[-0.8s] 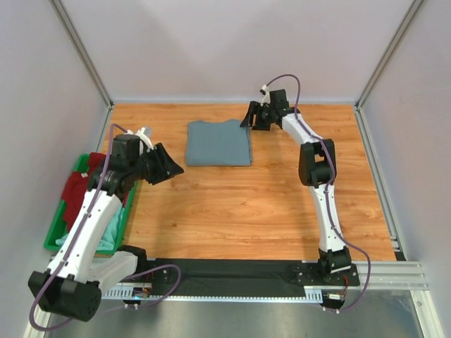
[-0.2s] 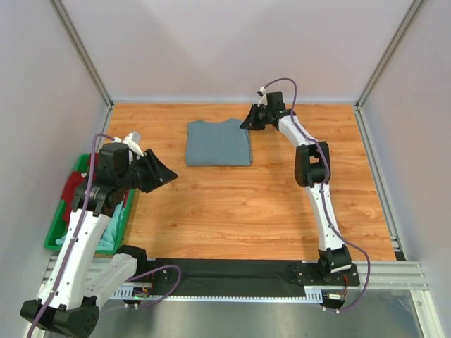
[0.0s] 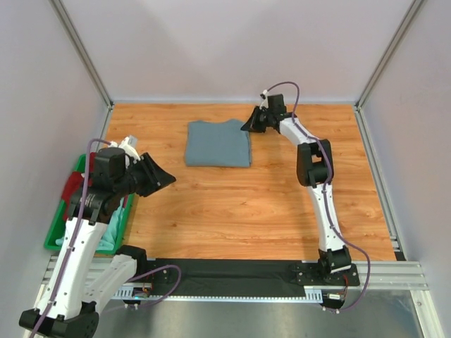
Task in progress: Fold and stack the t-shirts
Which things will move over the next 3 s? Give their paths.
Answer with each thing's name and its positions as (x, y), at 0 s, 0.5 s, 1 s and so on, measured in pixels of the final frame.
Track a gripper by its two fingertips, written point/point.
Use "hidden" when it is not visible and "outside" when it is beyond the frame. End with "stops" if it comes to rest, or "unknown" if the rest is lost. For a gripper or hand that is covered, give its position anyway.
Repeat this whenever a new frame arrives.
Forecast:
folded gray-blue t-shirt: (218, 144) (262, 163) (319, 197) (344, 215) (351, 221) stops
robot's left gripper: (168, 182)/(175, 178) (174, 199)/(179, 196) (183, 208)/(187, 207) (186, 205)/(190, 204) (185, 207)/(189, 207) (184, 209)/(188, 209) (185, 225)/(193, 224)
robot's right gripper: (244, 130)/(244, 130) (297, 169)/(297, 169) (360, 218)/(360, 218) (379, 245)/(379, 245) (388, 247)/(388, 252) (380, 186)/(395, 212) (273, 194)/(297, 204)

